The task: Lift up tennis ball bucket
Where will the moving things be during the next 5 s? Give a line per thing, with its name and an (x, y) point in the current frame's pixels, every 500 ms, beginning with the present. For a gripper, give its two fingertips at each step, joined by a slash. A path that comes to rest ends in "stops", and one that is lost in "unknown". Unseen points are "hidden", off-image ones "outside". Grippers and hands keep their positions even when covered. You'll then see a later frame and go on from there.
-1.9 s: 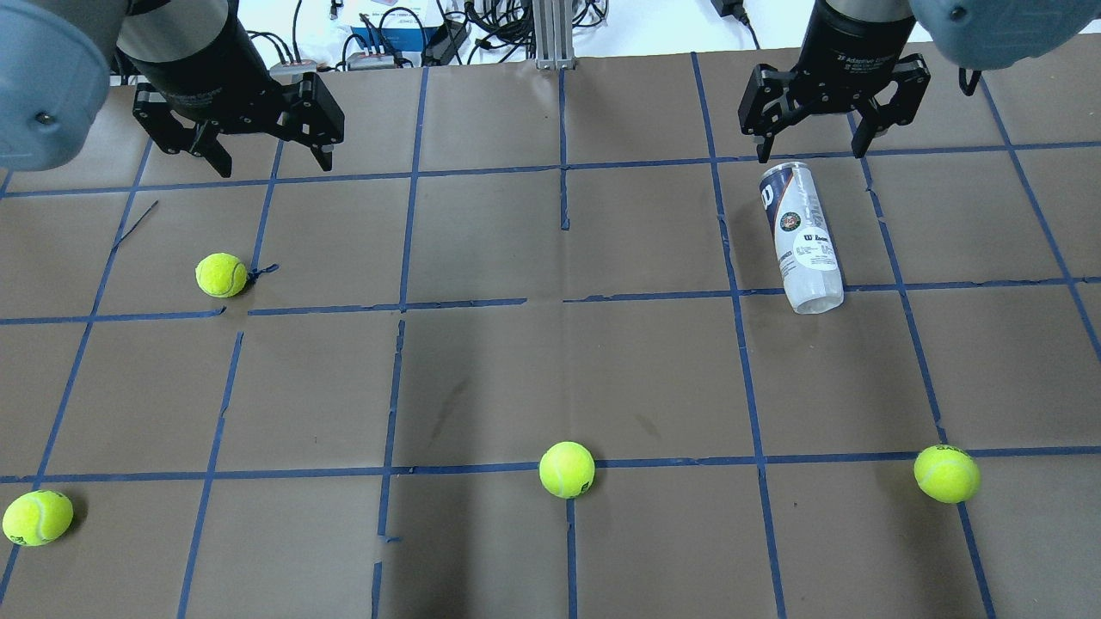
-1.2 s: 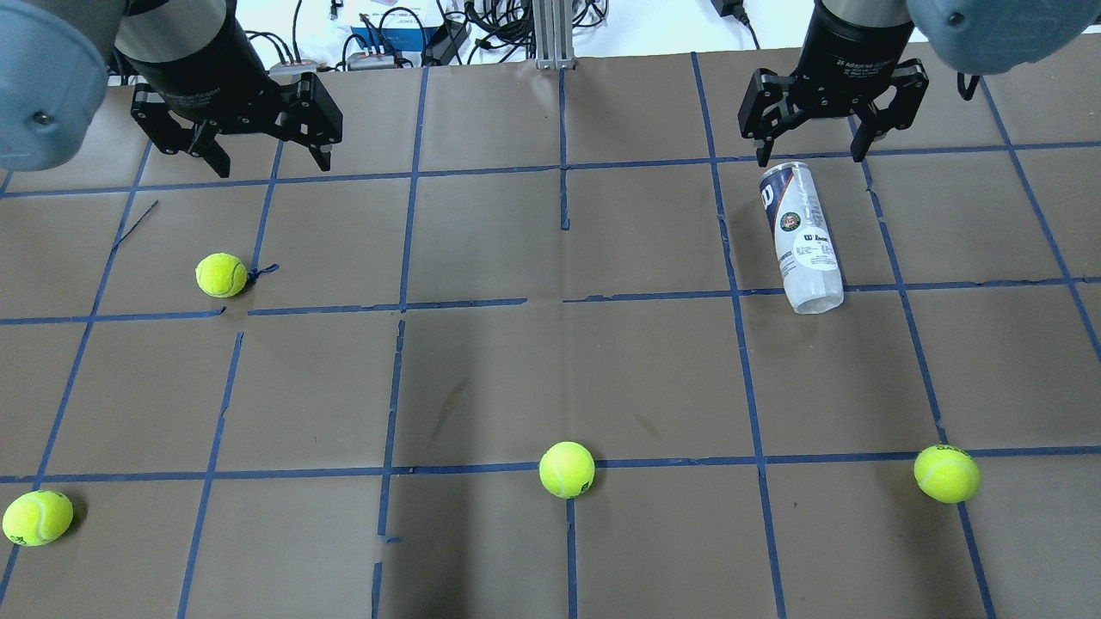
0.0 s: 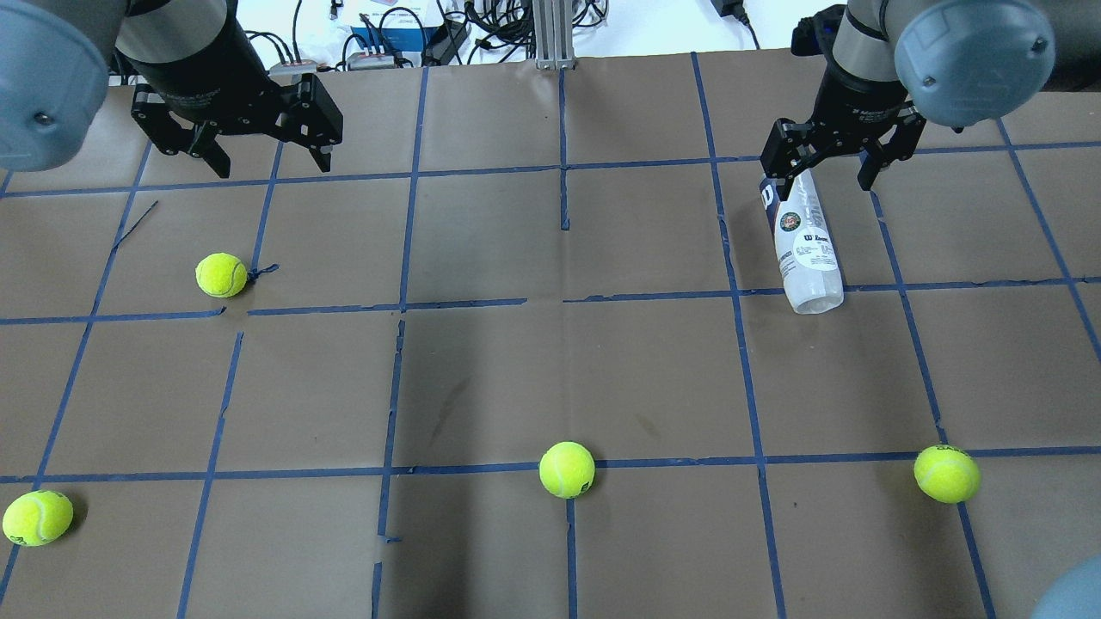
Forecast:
white and navy tennis ball can: (802, 237) (802, 237) (802, 237) (802, 237) (802, 237) (802, 237) (802, 236) (795, 226) (750, 186) (670, 161) (601, 173)
robot's right gripper: (784, 195)/(860, 185) (784, 207)/(852, 200) (780, 214)/(843, 207) (775, 221)/(836, 216) (770, 228)/(829, 223) (768, 229)/(826, 224) (771, 227)/(824, 221) (776, 223)/(821, 217) (735, 188)/(779, 171) (639, 168)/(669, 135) (572, 187)/(582, 146)

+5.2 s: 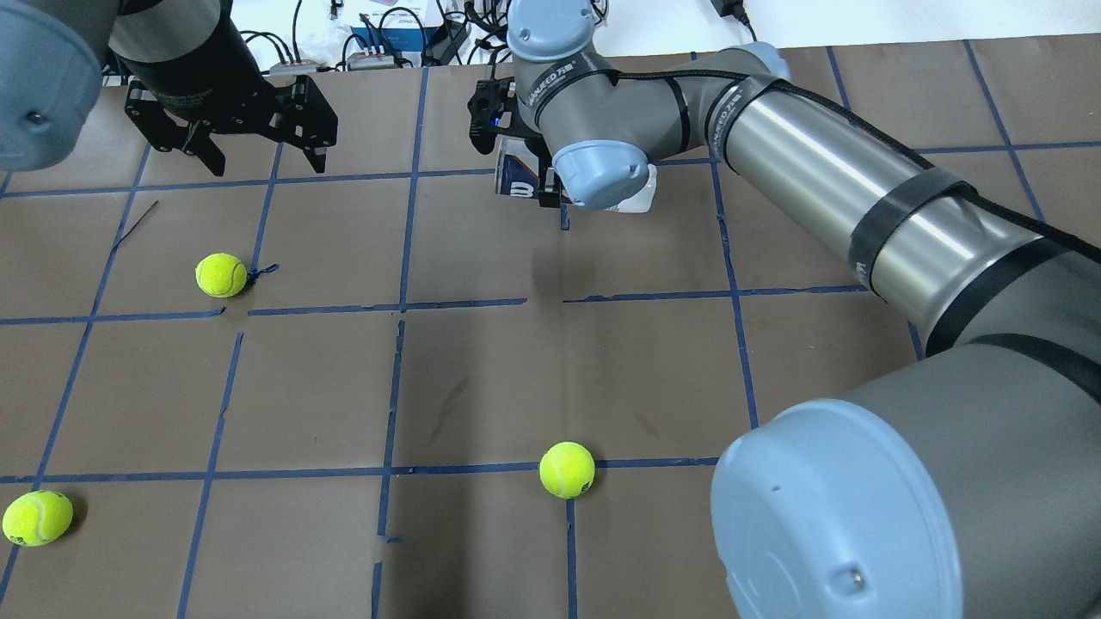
white and navy tennis ball can: (576, 177) (565, 192) (566, 200) (568, 207) (568, 211) (568, 213) (569, 213) (569, 213) (570, 212) (565, 203) (551, 183)
robot's left gripper: (226, 168)/(318, 165) (226, 166)/(317, 166) (230, 154)/(319, 154) (282, 165)/(360, 163) (334, 165)/(397, 153) (378, 194)/(427, 173) (433, 222)/(470, 196) (486, 237)/(516, 205) (503, 229)/(529, 203) (518, 217)/(526, 210) (524, 170)/(526, 168)
robot's right gripper: (557, 197)/(562, 156) (545, 215)/(544, 175) (551, 221)/(546, 182) (554, 233)/(549, 191) (555, 241)/(549, 189) (550, 200)/(545, 142) (608, 128)/(634, 67) (720, 132)/(777, 95) (749, 181)/(825, 164) (761, 180)/(844, 171) (759, 177)/(843, 170)

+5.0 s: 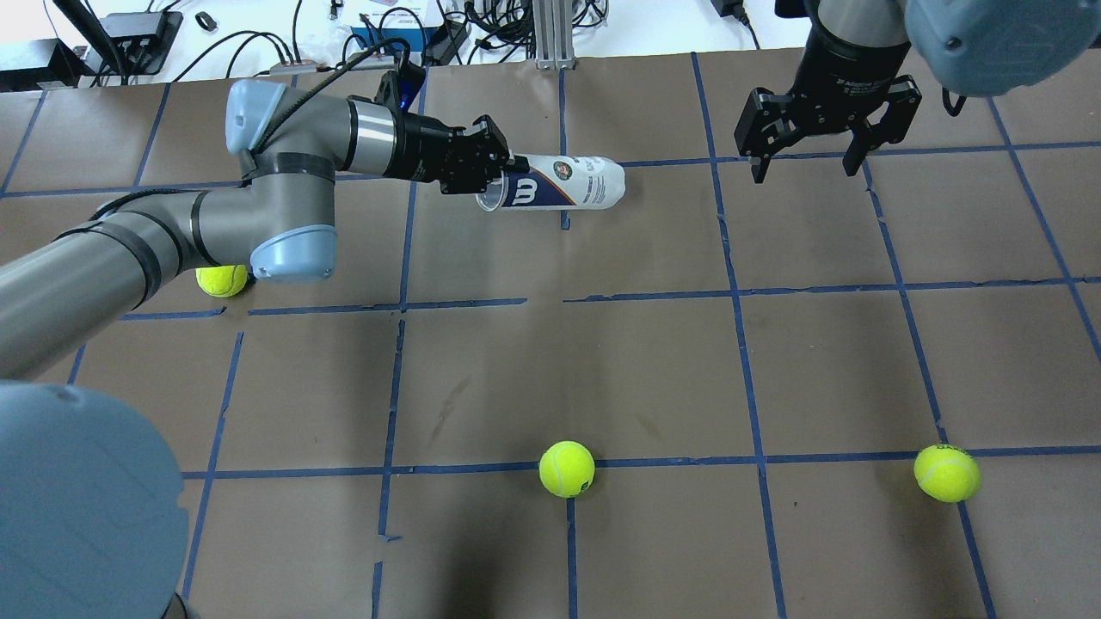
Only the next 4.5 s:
white and navy tennis ball can: (550, 182) (507, 146) (455, 144) (446, 150) (452, 163) stops
robot's left gripper: (523, 167)/(525, 165) (494, 118)/(497, 116) (459, 114)/(463, 114) (457, 129)/(460, 131) (464, 149)/(468, 151) (450, 143)/(483, 159) (401, 93)/(467, 123) (321, 136)/(404, 154) (254, 176)/(344, 172) (235, 178)/(327, 171)

